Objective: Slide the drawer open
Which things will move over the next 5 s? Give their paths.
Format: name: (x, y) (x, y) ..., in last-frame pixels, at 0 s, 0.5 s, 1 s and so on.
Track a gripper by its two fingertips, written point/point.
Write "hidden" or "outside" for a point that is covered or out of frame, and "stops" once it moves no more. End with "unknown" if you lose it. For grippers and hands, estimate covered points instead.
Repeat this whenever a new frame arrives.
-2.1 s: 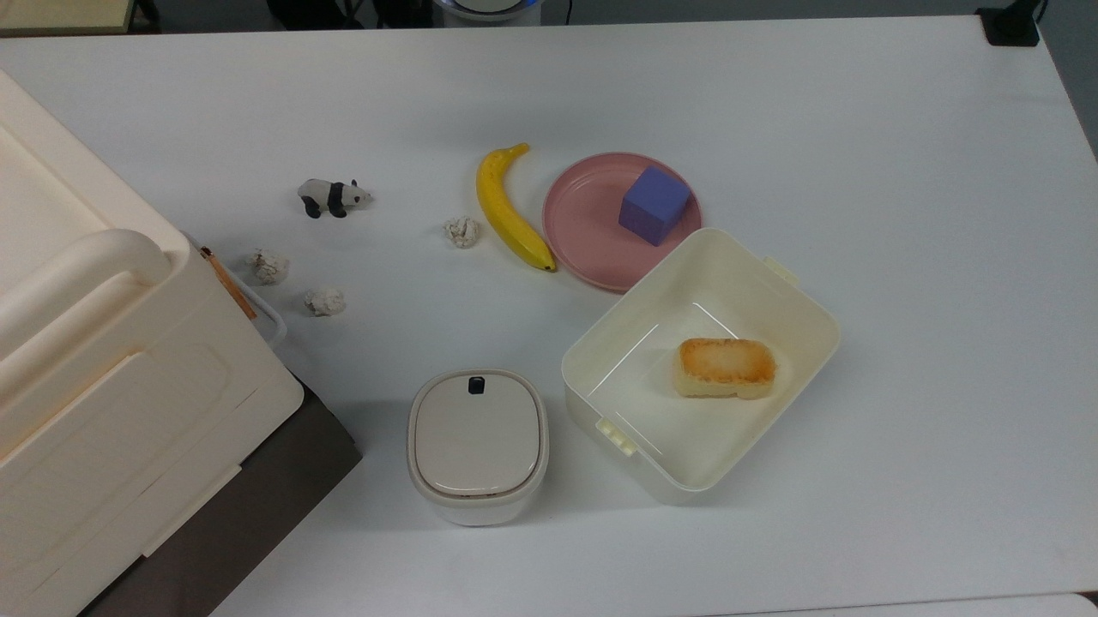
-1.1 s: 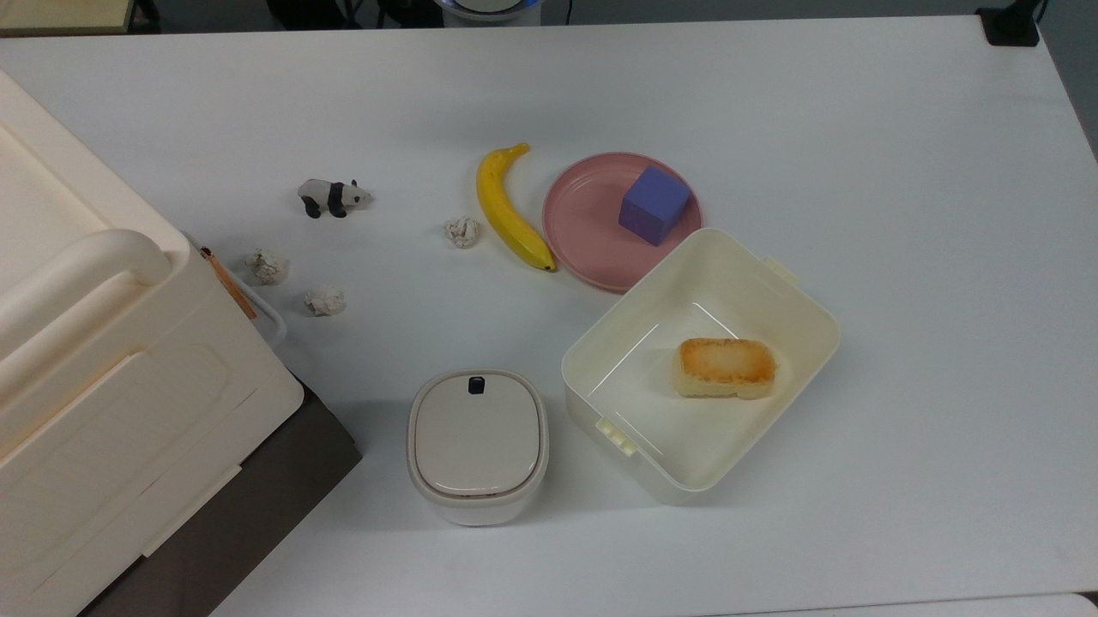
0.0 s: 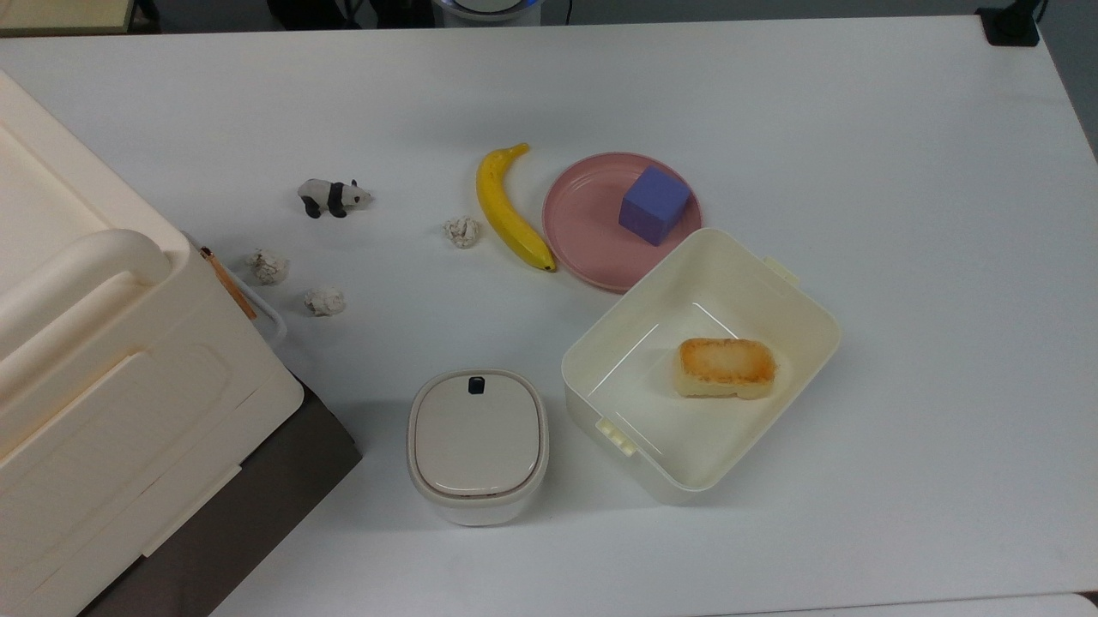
wooden drawer with white handle: (130, 367) (130, 367) (130, 367) (130, 367) (130, 367) (130, 367) (131, 366) (135, 362) (157, 345) (170, 333) (189, 319)
gripper: outside (291, 31)/(387, 6) (276, 152)/(351, 108) (236, 245)/(312, 205) (245, 283)/(316, 241) (234, 286)/(303, 244) (234, 302)/(302, 259) (252, 304)/(319, 262) (285, 295)/(354, 256) (297, 283)/(365, 244) (316, 270)/(386, 233)

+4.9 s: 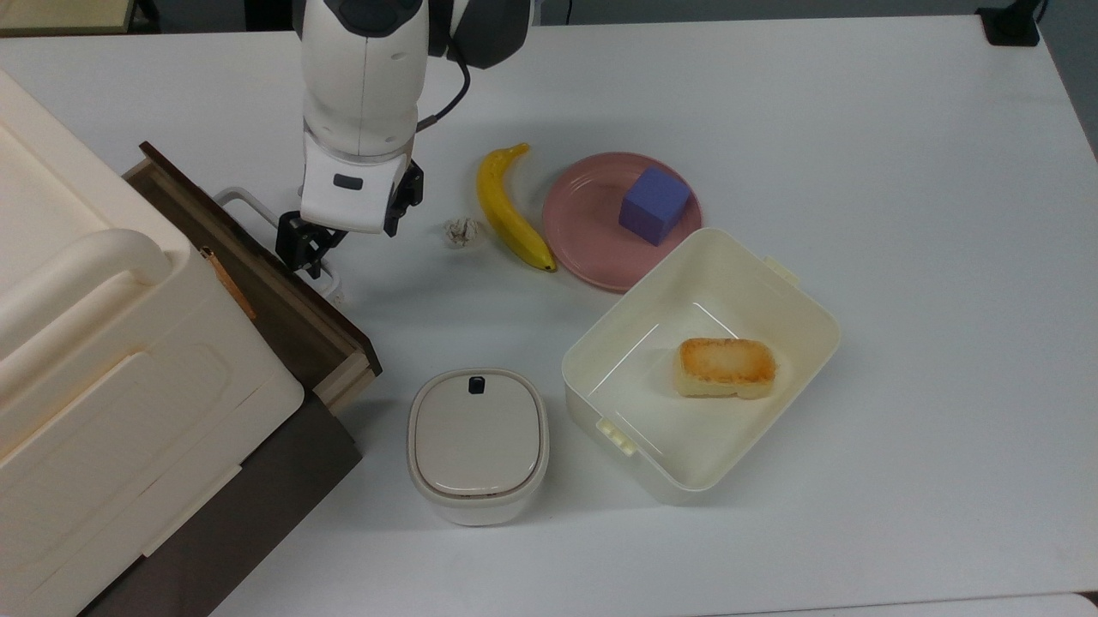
wooden drawer with white handle: (187, 320) (197, 312) (205, 304) (213, 298) (222, 292) (226, 288) (239, 281) (249, 275) stops
gripper: (315, 271)/(385, 234) (326, 261)/(395, 223) (333, 255)/(401, 216) (341, 247)/(407, 207) (348, 241)/(414, 200) (352, 239)/(419, 200) (360, 235)/(428, 197) (376, 224)/(444, 186) (378, 222)/(448, 185) (361, 200)/(438, 167) (280, 48)/(377, 43)

